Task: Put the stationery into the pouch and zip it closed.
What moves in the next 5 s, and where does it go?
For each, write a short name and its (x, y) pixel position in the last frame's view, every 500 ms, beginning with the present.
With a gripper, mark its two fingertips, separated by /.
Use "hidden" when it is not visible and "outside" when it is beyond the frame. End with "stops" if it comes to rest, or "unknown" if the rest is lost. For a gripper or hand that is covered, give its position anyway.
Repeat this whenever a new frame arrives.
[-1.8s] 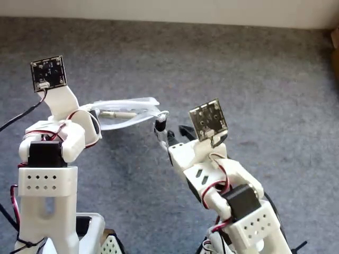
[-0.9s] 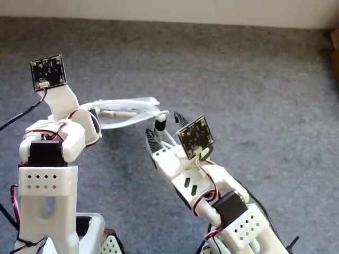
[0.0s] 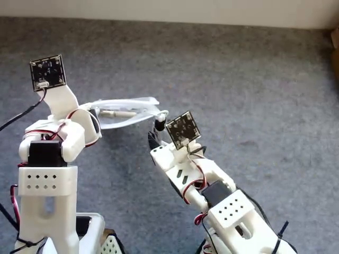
translucent white zipper pouch: (123, 113) (123, 113) (123, 113) (123, 113) (123, 113) (123, 113) (124, 113) (129, 115) (147, 113) (178, 112) (184, 116)
cream pen: (118, 114) (118, 114) (118, 114) (118, 114) (118, 114) (118, 114) (120, 116) (129, 122) (148, 125) hidden hidden
left gripper: (86, 113)/(90, 114) (86, 113)/(90, 114) (86, 113)/(90, 114) (86, 113)/(90, 114) (86, 113)/(90, 114) (86, 113)/(90, 114) (88, 113)/(92, 115) (96, 114)/(100, 116) (124, 113)/(129, 116) (162, 115)/(169, 119) (145, 109)/(162, 121)
right gripper: (149, 131)/(170, 119) (148, 125)/(168, 113) (149, 124)/(164, 118) (152, 122)/(167, 114) (153, 121)/(167, 114) (152, 122)/(166, 114) (150, 126)/(162, 120) (153, 150)/(162, 145) (157, 167)/(165, 161) (163, 169)/(173, 162) (172, 162)/(183, 156)

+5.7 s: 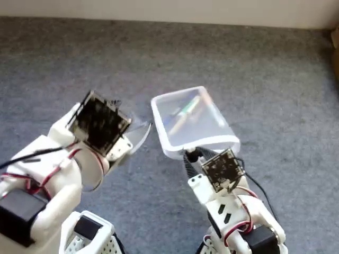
translucent white zipper pouch: (193, 121) (196, 120) (199, 118) (202, 116) (202, 116) (200, 114) (197, 115) (188, 120) (184, 122) (181, 121) (164, 110)
cream pen: (184, 117) (186, 116) (188, 114) (191, 112) (190, 111) (190, 109) (186, 112) (179, 115) hidden hidden hidden
blue pen: (176, 112) (179, 111) (181, 110) (183, 110) (184, 110) (185, 110) (185, 111) hidden hidden hidden hidden
left gripper: (121, 101)/(152, 123) (142, 111)/(166, 133) (164, 121)/(180, 143) (186, 131)/(194, 153) (188, 130)/(192, 144) (189, 129)/(191, 134) (185, 129)/(187, 134) (172, 132)/(174, 137) (164, 133)/(167, 137) (159, 130)/(162, 134) (141, 121)/(147, 125)
right gripper: (185, 152)/(197, 148) (190, 149)/(202, 145) (195, 146)/(207, 142) (200, 142)/(212, 139) (201, 142)/(214, 138) (210, 134)/(223, 131) (232, 121)/(244, 119) (248, 113)/(261, 113) (254, 112)/(268, 112) (254, 112)/(268, 112) (257, 113)/(279, 117)

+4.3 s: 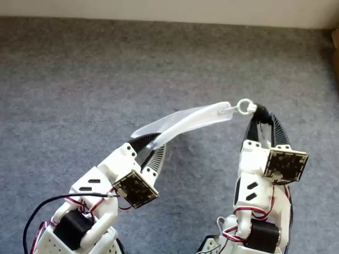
translucent white zipper pouch: (183, 122) (177, 119) (144, 97) (115, 88) (105, 86) (119, 96) (133, 107) (142, 117) (140, 147) (138, 165) (138, 165)
cream pen: hidden hidden hidden hidden hidden hidden hidden (122, 117) (128, 144) (132, 164) (132, 164)
green and white marker: hidden hidden hidden hidden hidden hidden hidden (123, 114) (124, 132) (123, 145) (123, 145)
left gripper: (163, 133)/(166, 137) (153, 125)/(157, 129) (124, 115)/(132, 119) (100, 103)/(109, 102) (93, 98)/(102, 100) (113, 106)/(122, 110) (133, 113)/(142, 120) (143, 118)/(160, 129) (132, 121)/(158, 136) (107, 120)/(120, 127) (93, 127)/(95, 128)
right gripper: (256, 112)/(270, 112) (250, 112)/(265, 111) (268, 116)/(301, 125) (266, 116)/(304, 128) (264, 116)/(301, 126) (260, 118)/(297, 128) (256, 120)/(292, 129) (253, 123)/(289, 131) (256, 124)/(293, 133) (254, 133)/(271, 136) (247, 145)/(250, 145)

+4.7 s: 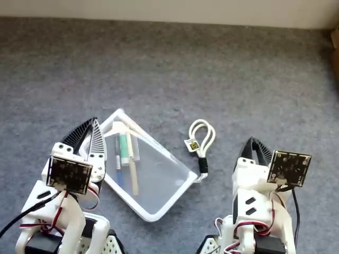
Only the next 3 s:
left gripper: (95, 117)/(97, 119) (91, 133)/(94, 134) (88, 148)/(91, 149) (87, 161)/(91, 162) (89, 172)/(92, 172) stops
right gripper: (251, 138)/(254, 138) (244, 150)/(248, 150) (238, 162)/(241, 162) (235, 172)/(238, 172) (234, 180)/(238, 181) stops

